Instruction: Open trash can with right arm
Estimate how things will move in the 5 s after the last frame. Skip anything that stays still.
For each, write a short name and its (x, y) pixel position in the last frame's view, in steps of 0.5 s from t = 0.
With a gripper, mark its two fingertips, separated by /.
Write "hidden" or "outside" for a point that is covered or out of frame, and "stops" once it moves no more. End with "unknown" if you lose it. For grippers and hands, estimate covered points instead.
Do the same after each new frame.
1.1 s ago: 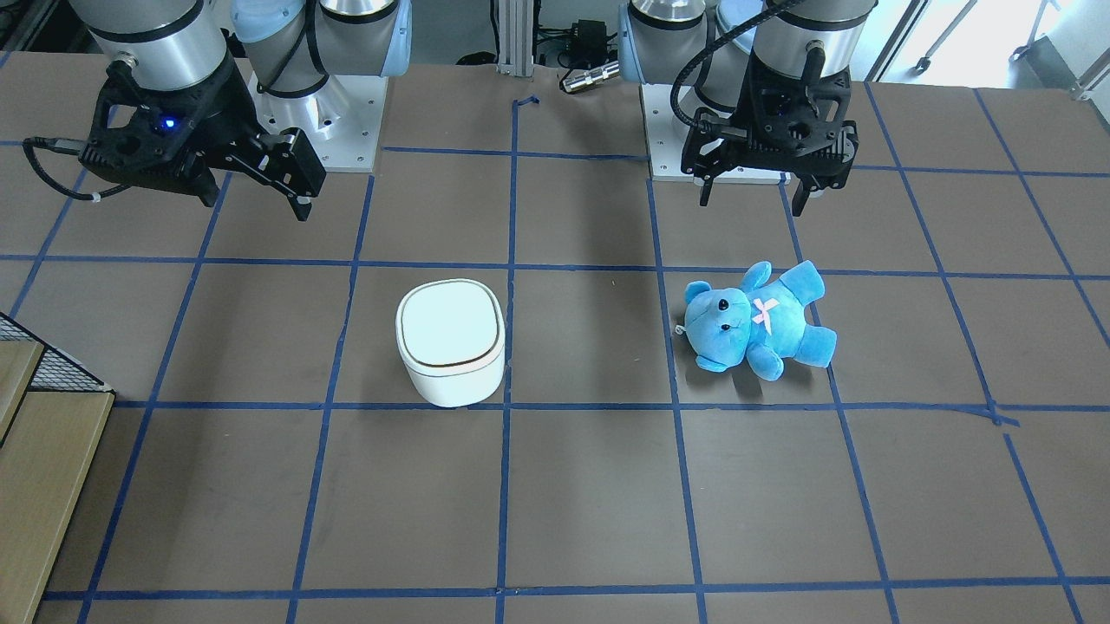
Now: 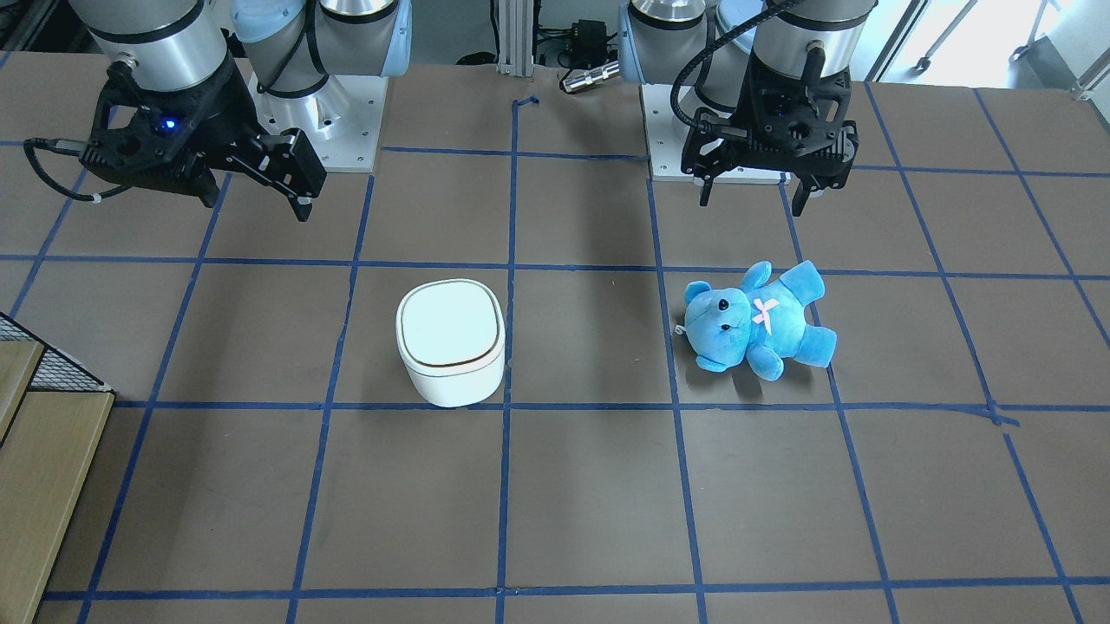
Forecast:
robot's right gripper: (303, 218)/(215, 201) (303, 216)/(214, 199) (306, 216)/(218, 200) (310, 220)/(230, 206) (308, 234)/(261, 226) (332, 270)/(320, 269) (368, 307)/(368, 307) (389, 325)/(389, 325) (401, 330)/(400, 330) stops

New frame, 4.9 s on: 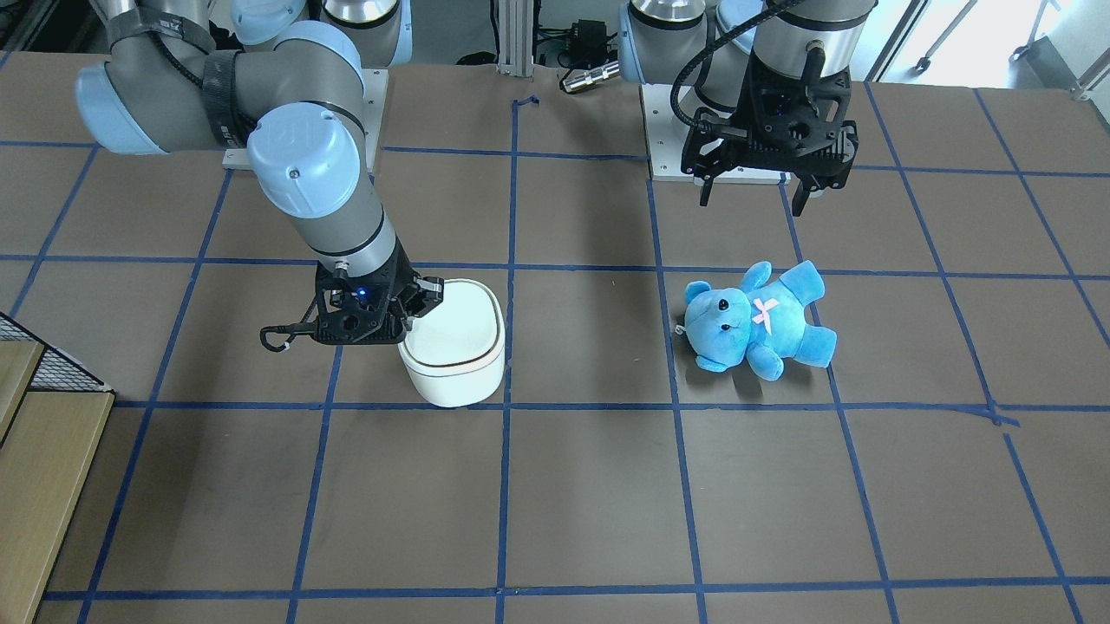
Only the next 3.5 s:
robot's right gripper: (402, 331)/(402, 331) (402, 332)/(402, 332) (405, 324)/(383, 324) (390, 301)/(311, 298) (314, 255)/(222, 247) (294, 225)/(202, 215) stops

